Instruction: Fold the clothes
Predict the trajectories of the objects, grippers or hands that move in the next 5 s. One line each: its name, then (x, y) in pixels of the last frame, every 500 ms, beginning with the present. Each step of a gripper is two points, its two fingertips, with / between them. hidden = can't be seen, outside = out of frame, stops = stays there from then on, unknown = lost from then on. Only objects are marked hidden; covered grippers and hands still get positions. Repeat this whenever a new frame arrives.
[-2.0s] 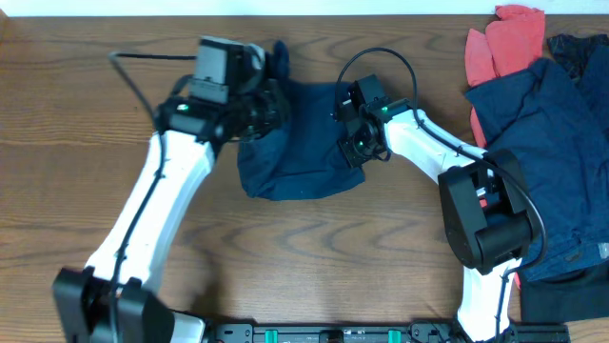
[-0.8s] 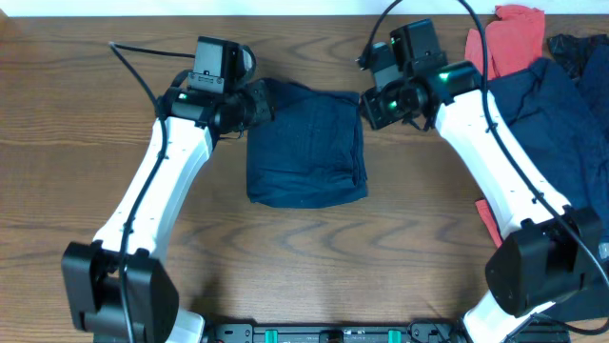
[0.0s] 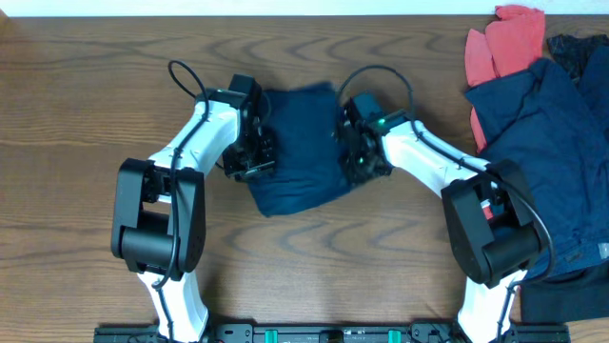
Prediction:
folded navy shorts: (300, 150) (295, 152) (290, 154) (292, 157) (298, 161) (303, 164) (303, 163) (288, 155) (205, 142) (123, 130) (119, 130)
robot's left gripper: (258, 181)/(273, 177) (269, 183)/(289, 180) (202, 112)/(230, 103) (218, 180)/(239, 174) (225, 169)/(252, 157) (217, 152)/(254, 136) (251, 158)/(279, 147) (237, 139)/(238, 139) (90, 135)/(91, 134) (79, 163)/(103, 129) (171, 123)/(212, 109)
robot's right gripper: (351, 175)/(361, 170) (372, 128)/(391, 123) (344, 148)/(356, 144) (335, 171)/(347, 166) (350, 143)/(372, 136) (353, 128)/(379, 119) (355, 132)/(382, 122) (362, 136)/(389, 126) (364, 139)/(391, 129) (372, 123)/(415, 119) (433, 93)/(480, 105)

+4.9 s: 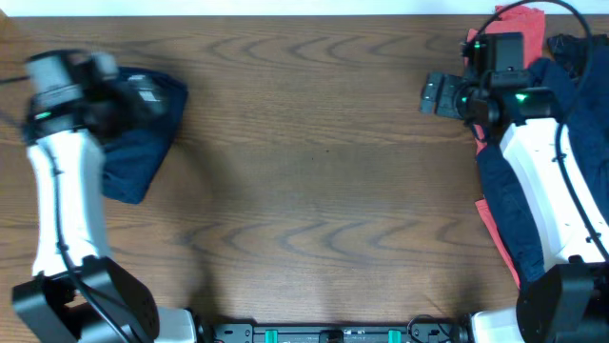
robot's left gripper: (136, 118)/(175, 98) (197, 145)/(244, 142) (170, 164)/(227, 174) (165, 197)/(223, 209) (167, 204)/(224, 215) stops
robot's right gripper: (426, 92)/(473, 102) (455, 104)/(503, 120) (469, 145)/(521, 159) (462, 191)/(512, 204) (461, 210)/(512, 224) (461, 209)/(513, 222) (457, 221)/(516, 215) (446, 203)/(504, 193) (448, 189)/(503, 186) (463, 187)/(516, 193) (463, 186)/(516, 193)

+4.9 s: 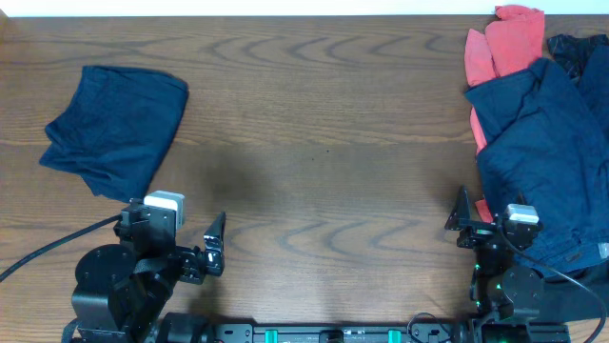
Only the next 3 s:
robot's left gripper: (167, 204)/(224, 215) (167, 211)/(223, 222) (167, 219)/(220, 223) (174, 191)/(225, 197) stops

